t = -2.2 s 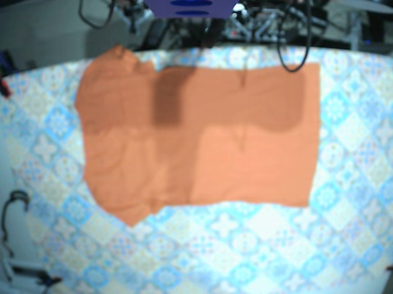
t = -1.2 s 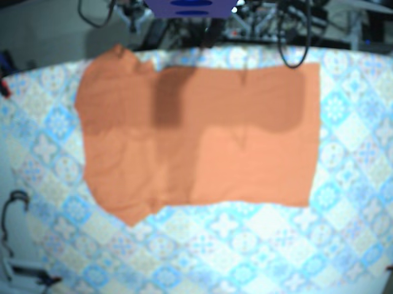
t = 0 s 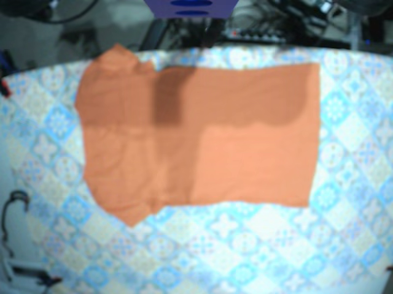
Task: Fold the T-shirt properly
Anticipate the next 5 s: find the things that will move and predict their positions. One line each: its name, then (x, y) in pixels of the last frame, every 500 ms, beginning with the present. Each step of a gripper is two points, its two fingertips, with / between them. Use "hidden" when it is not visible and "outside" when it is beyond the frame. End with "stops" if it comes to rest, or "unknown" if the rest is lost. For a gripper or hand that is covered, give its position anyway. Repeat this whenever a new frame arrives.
robot's left gripper: (336, 12)/(331, 7) (346, 44)/(343, 38) (346, 68)/(342, 58) (350, 68)/(346, 57) stops
robot's right gripper: (49, 13)/(46, 16) (45, 49)/(43, 53) (104, 63)/(102, 70) (86, 77)/(85, 84) (65, 73)/(63, 79) (73, 62)/(71, 69) (85, 63)/(82, 70) (82, 76)/(79, 83) (73, 73)/(70, 80) (84, 70)/(81, 77) (92, 70)/(90, 76)

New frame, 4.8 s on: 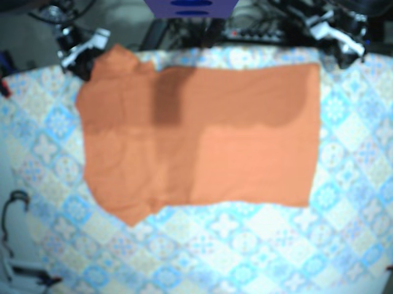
robot's left gripper: (350, 68)/(346, 57) (350, 68)/(346, 58) (351, 75)/(347, 64) (341, 69)/(336, 58) (342, 71)/(338, 61) (334, 72)/(331, 61) (327, 74)/(323, 63) (312, 74)/(309, 63) (321, 75)/(317, 64) (319, 73)/(319, 72) (319, 73)/(319, 72)
robot's right gripper: (89, 70)/(87, 77) (101, 69)/(99, 75) (102, 75)/(102, 76) (104, 79)/(103, 80) stops

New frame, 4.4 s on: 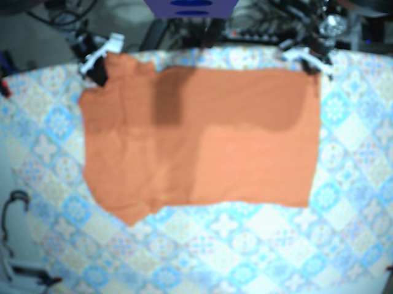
orange T-shirt: (195, 137) (195, 136) (195, 136) (195, 136) (193, 131) (189, 113) (188, 110) (187, 110) (188, 112) (189, 119) (190, 126)
robot's left gripper: (319, 74)/(319, 73) (319, 73)/(319, 72) (310, 75)/(310, 75) (311, 70)/(311, 70) (311, 57)/(311, 56) (318, 49)/(318, 49) (318, 39)/(317, 39) (317, 39)/(317, 38) (317, 44)/(317, 43) (319, 61)/(319, 60) (323, 76)/(322, 75)
robot's right gripper: (103, 80)/(103, 80) (103, 79)/(103, 80) (103, 78)/(103, 78) (103, 77)/(103, 78) (87, 63)/(87, 63) (86, 47)/(86, 47) (73, 54)/(73, 54) (67, 56)/(67, 57) (62, 66)/(62, 66) (63, 83)/(62, 84) (70, 99)/(70, 100)

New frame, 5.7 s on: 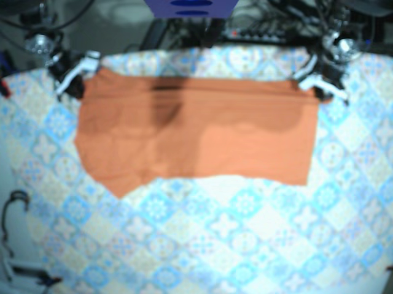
robot's left gripper: (331, 98)/(330, 98) (331, 107)/(331, 106) (322, 109)/(322, 109) (323, 110)/(322, 107) (326, 115)/(320, 103) (332, 122)/(322, 102) (332, 122)/(322, 102) (353, 112)/(341, 93) (347, 98)/(335, 78) stops
robot's right gripper: (76, 98)/(76, 99) (81, 101)/(81, 101) (81, 101)/(81, 102) (85, 99)/(85, 101) (84, 107)/(82, 115) (85, 107)/(83, 115) (83, 111)/(81, 120) (62, 103)/(59, 112) (63, 81)/(61, 90) (78, 79)/(75, 88) (80, 86)/(78, 94)

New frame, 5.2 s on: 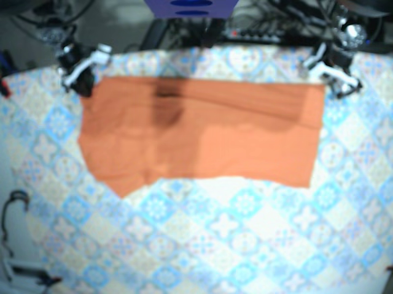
orange T-shirt: (195, 132) (195, 132) (195, 132) (195, 132) (195, 132) (196, 131) (198, 127) (200, 120) (200, 115) (200, 113) (201, 110)
robot's left gripper: (346, 96)/(335, 76) (346, 92)/(335, 72) (335, 95)/(325, 75) (332, 101)/(323, 81) (331, 98)/(324, 82) (329, 83)/(329, 83) (325, 73)/(324, 72) (325, 60)/(324, 60) (329, 54)/(329, 54) (330, 55)/(330, 54) (333, 53)/(333, 52)
robot's right gripper: (85, 87)/(82, 96) (88, 88)/(87, 91) (87, 89)/(87, 90) (88, 89)/(88, 90) (87, 89)/(87, 90) (87, 89)/(87, 90) (88, 88)/(87, 89) (87, 84)/(86, 85) (84, 74)/(84, 74) (85, 69)/(84, 70) (85, 66)/(85, 67)

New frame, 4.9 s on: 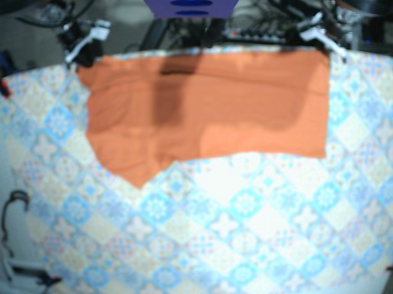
robot's left gripper: (333, 53)/(333, 52) (333, 53)/(333, 52) (334, 58)/(332, 52) (335, 63)/(332, 50) (335, 52)/(331, 38) (342, 60)/(336, 47) (355, 78)/(345, 65) (368, 119)/(354, 109) (374, 133)/(361, 131) (362, 121)/(350, 122) (363, 119)/(351, 119)
robot's right gripper: (85, 67)/(85, 67) (85, 66)/(85, 67) (86, 64)/(84, 70) (85, 58)/(84, 65) (83, 50)/(81, 56) (64, 48)/(62, 54) (11, 77)/(6, 83) (4, 136)/outside (48, 189)/(40, 194) (82, 194)/(75, 194) (134, 173)/(127, 174)

